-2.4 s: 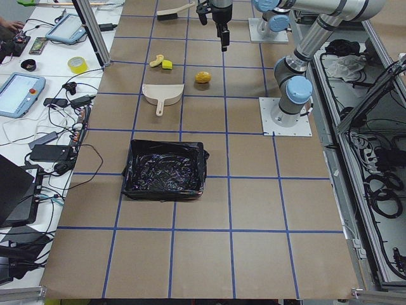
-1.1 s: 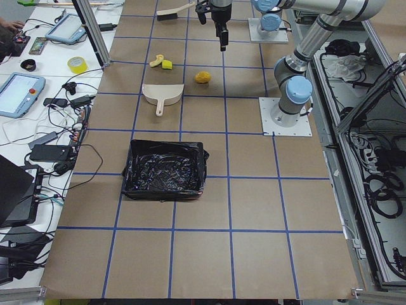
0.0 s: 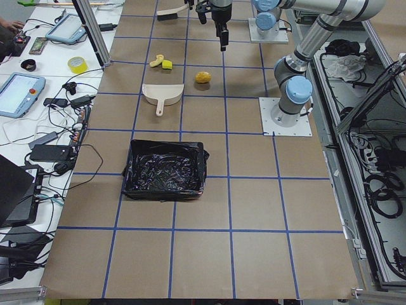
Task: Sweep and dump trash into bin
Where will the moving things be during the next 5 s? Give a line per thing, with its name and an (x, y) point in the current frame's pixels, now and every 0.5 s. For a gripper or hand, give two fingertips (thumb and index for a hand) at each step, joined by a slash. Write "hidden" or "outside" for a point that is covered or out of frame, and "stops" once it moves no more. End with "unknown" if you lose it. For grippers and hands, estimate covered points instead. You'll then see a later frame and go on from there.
beige hand brush with black bristles: (173, 13) (172, 14) (170, 24) (167, 35) (166, 49) (168, 67) (169, 78) hidden hidden hidden hidden
yellow sponge piece: (167, 64) (167, 64) (167, 64) (167, 64) (168, 68) (171, 79) (173, 88) (173, 94) (173, 98) stops
pale curved food slice: (157, 60) (157, 60) (157, 60) (157, 60) (158, 66) (161, 83) (163, 94) (163, 98) stops
robot's left gripper: (223, 51)/(219, 38) (223, 51)/(219, 38) (222, 53)/(218, 39) (200, 62)/(202, 49) (173, 78)/(187, 68) (155, 93)/(173, 90) (150, 99)/(168, 98) (150, 101)/(168, 99) (149, 103)/(167, 102) (145, 110)/(163, 110) (147, 114)/(164, 113)
robot's right gripper: (191, 11)/(186, 5) (190, 9)/(188, 7) (188, 9)/(187, 6) (187, 27)/(186, 24) (190, 49)/(190, 46) (190, 66)/(190, 63) (192, 83)/(192, 80) (193, 83)/(193, 80) (201, 67)/(200, 64) (220, 61)/(221, 58) (233, 64)/(235, 61)

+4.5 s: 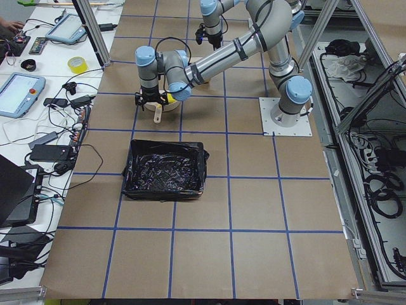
beige hand brush with black bristles: hidden hidden (219, 58) hidden hidden hidden (213, 72) (208, 75) (201, 77) (198, 77) (194, 77)
beige dustpan: (161, 102) (161, 102) (161, 102) (168, 101) (175, 99) (184, 99) (196, 99) (201, 99) (200, 99) (198, 99) (195, 100)
orange-brown toy potato: (203, 78) hidden hidden hidden hidden hidden hidden hidden (191, 86) (188, 88) (185, 90)
yellow sponge piece: (173, 98) (172, 98) (172, 98) (178, 95) (184, 92) hidden hidden hidden hidden hidden hidden
robot's left gripper: (145, 110)/(163, 109) (147, 113)/(164, 113) (150, 117)/(165, 116) (157, 118)/(163, 117) (167, 113)/(173, 113) (186, 112)/(192, 111) (197, 113)/(203, 113) (201, 113)/(207, 112) (200, 112)/(206, 112) (198, 112)/(204, 112) (196, 114)/(202, 114)
robot's right gripper: (220, 61)/(220, 58) (232, 64)/(234, 60) (233, 69)/(236, 67) (232, 72)/(235, 69) (229, 74)/(232, 72) (229, 75)/(232, 72) (229, 75)/(232, 73) (226, 79)/(228, 77) (225, 80)/(225, 78) (221, 84)/(221, 81) (220, 79)/(220, 76)

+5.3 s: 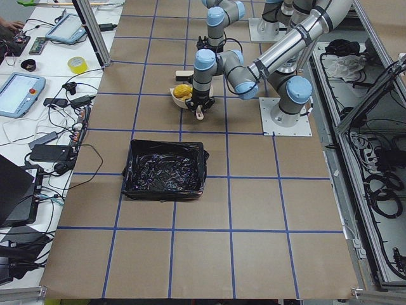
beige hand brush with black bristles: (192, 76) (185, 55) (178, 35) (171, 14) (171, 12) (172, 12) stops
beige dustpan: (193, 100) (191, 112) (189, 123) (187, 135) (185, 147) (183, 158) (181, 170) (178, 173) (174, 175) (170, 169) (164, 146)
orange-brown toy potato: (183, 91) (180, 106) (177, 121) (173, 136) (171, 146) (168, 156) (165, 166) (163, 165) (162, 162) stops
yellow sponge piece: hidden hidden hidden (189, 126) hidden hidden hidden hidden hidden (173, 189) (173, 189)
pale curved food slice: (189, 98) (190, 112) (190, 126) (191, 141) (188, 151) (185, 161) (182, 171) (178, 171) (175, 168) stops
human hand: (20, 27)/(24, 25) (20, 27)/(24, 25) (20, 27)/(24, 25) (20, 27)/(24, 25) (20, 27)/(24, 25) (20, 27)/(24, 25) (20, 27)/(24, 25) (27, 30)/(28, 31) (35, 34)/(33, 38) (41, 35)/(37, 42) (42, 32)/(37, 39)
robot's left gripper: (195, 115)/(202, 114) (194, 120)/(200, 118) (199, 132)/(206, 129) (212, 161)/(218, 156) (211, 179)/(217, 174) (200, 185)/(207, 180) (192, 190)/(201, 186) (185, 192)/(194, 190) (177, 190)/(187, 188) (162, 177)/(172, 177) (154, 166)/(163, 167)
robot's right gripper: (217, 74)/(217, 71) (195, 50)/(196, 47) (185, 25)/(186, 23) (187, 12)/(187, 10) (190, 10)/(190, 8) (190, 12)/(191, 9) (191, 12)/(191, 9) (191, 13)/(191, 6) (188, 11)/(188, 2) (183, 7)/outside (183, 7)/outside

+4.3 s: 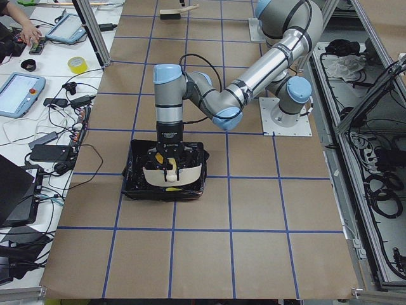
beige dustpan: (172, 176) (166, 153) (159, 130) (154, 109) (149, 90) (153, 90) (156, 92) (159, 93) stops
robot's left gripper: (167, 181)/(177, 180) (155, 171)/(165, 171) (153, 153)/(163, 154) (146, 125)/(154, 125) (144, 105)/(151, 105) (147, 106)/(153, 106) (152, 108)/(158, 108) (155, 112)/(161, 112) (154, 111)/(163, 112) (148, 105)/(165, 105) (150, 92)/(167, 90)
robot's right gripper: (184, 7)/outside (183, 7)/outside (182, 7)/outside (176, 4)/outside (174, 4)/outside (176, 5)/outside stops

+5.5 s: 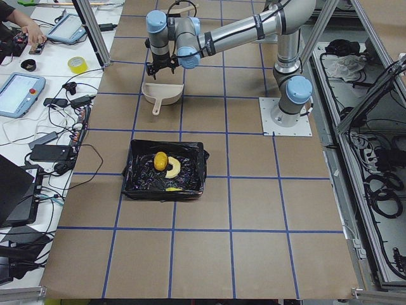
robot's left gripper: (156, 79)/(172, 73) (165, 69)/(179, 61) (172, 65)/(183, 53) (176, 64)/(183, 51) (179, 64)/(184, 51) stops

